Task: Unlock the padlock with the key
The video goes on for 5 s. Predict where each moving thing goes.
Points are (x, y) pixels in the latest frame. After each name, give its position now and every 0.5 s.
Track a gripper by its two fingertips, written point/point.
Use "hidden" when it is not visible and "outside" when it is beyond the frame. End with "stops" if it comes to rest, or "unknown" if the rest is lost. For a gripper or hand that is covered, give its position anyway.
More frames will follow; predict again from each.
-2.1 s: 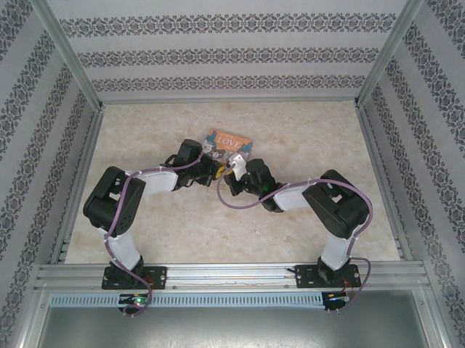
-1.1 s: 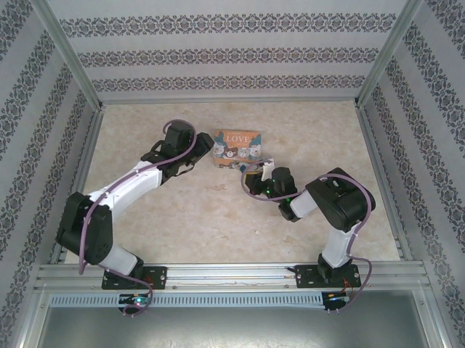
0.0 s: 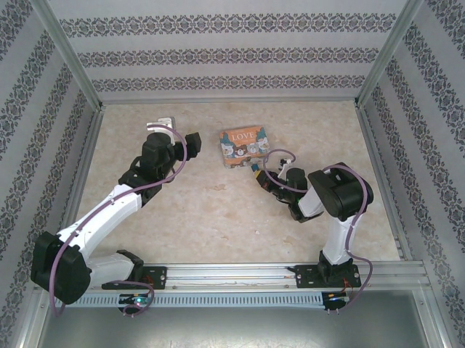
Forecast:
robot's left gripper: (170, 136)/(194, 134) (168, 135)/(193, 133) (172, 127)/(196, 125) (193, 122)/(214, 122) (207, 131)/(224, 130) (210, 142)/(226, 141) (208, 149)/(223, 148) (205, 150)/(221, 149) (207, 132)/(222, 132) (227, 131)/(241, 132) (238, 135)/(250, 136)
robot's right gripper: (257, 173)/(257, 173) (256, 172)/(259, 175) (258, 166)/(267, 172) (258, 160)/(271, 168) (254, 154)/(266, 163) (249, 151)/(261, 160) (247, 146)/(259, 154) (250, 152)/(263, 160) (259, 156)/(273, 165) stops

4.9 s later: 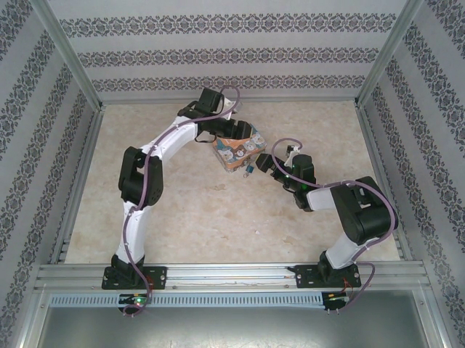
robot's left gripper: (237, 134)/(250, 135) (235, 144)/(247, 145) stops
robot's right gripper: (259, 157)/(272, 165) (254, 156)/(264, 163) (250, 156)/(257, 161) (248, 157)/(254, 160) (246, 158)/(251, 161) (244, 160)/(250, 162) (245, 164)/(249, 166) (246, 165)/(249, 166) (247, 161)/(252, 163) (245, 159)/(250, 160) (243, 163)/(247, 163)

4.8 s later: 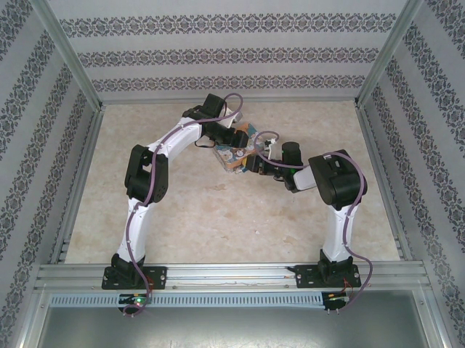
small blue padlock: (245, 168) (244, 169) (243, 170) (245, 168) (248, 165) (255, 161) (260, 159) (265, 158) (268, 162) (270, 169) (273, 184)
small silver key: (238, 171) (238, 173) (238, 175) (240, 174) (243, 169) (252, 166) (257, 164) (262, 165) (265, 170) (268, 177) (272, 193)
robot's left gripper: (234, 144)/(246, 146) (234, 145)/(246, 146) (234, 145)/(245, 147) (233, 146)/(245, 147) (232, 146)/(244, 148) (231, 147)/(243, 148) (206, 134)/(219, 135) (189, 134)/(208, 141) (187, 144)/(205, 158) (189, 144)/(206, 160) (191, 143)/(208, 159)
robot's right gripper: (243, 162)/(248, 163) (244, 164)/(247, 165) (246, 166)/(246, 166) (249, 165)/(249, 165) (253, 160)/(253, 160) (262, 157)/(262, 157) (267, 155)/(267, 155) (269, 152)/(269, 152) (271, 157)/(271, 157) (272, 164)/(272, 164) (274, 178)/(274, 178)

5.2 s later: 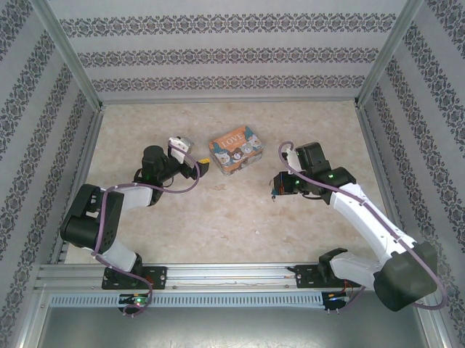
small blue padlock: (274, 190) (272, 205) (267, 216) (262, 219) (260, 220) stops
small silver key: (273, 199) (272, 214) (267, 225) (264, 226) (262, 228) stops
robot's left gripper: (190, 143)/(208, 159) (190, 142)/(208, 158) (190, 142)/(208, 157) (190, 142)/(208, 157) (190, 142)/(208, 157) (190, 141)/(208, 157) (190, 141)/(208, 157) (190, 141)/(208, 157) (188, 138)/(207, 154) (173, 129)/(195, 142) (146, 132)/(173, 138)
robot's right gripper: (275, 184)/(275, 184) (274, 199)/(274, 199) (268, 210)/(268, 210) (262, 214)/(262, 214) (258, 216)/(258, 216) (256, 217)/(257, 217) (255, 217)/(259, 217) (254, 211)/(264, 210) (261, 191)/(274, 189) (277, 164)/(300, 162) (301, 155)/(328, 156)

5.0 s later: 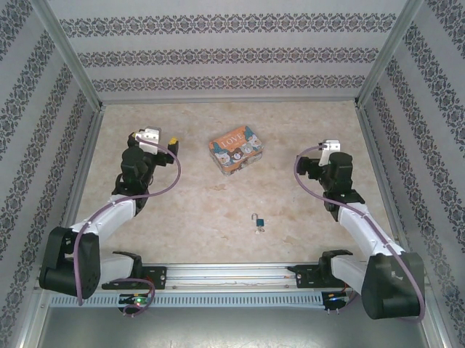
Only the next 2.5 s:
robot's left gripper: (144, 133)/(171, 138) (128, 153)/(155, 153) (125, 161)/(152, 161) (137, 162)/(162, 164) (143, 169)/(168, 172) (138, 159)/(162, 159)

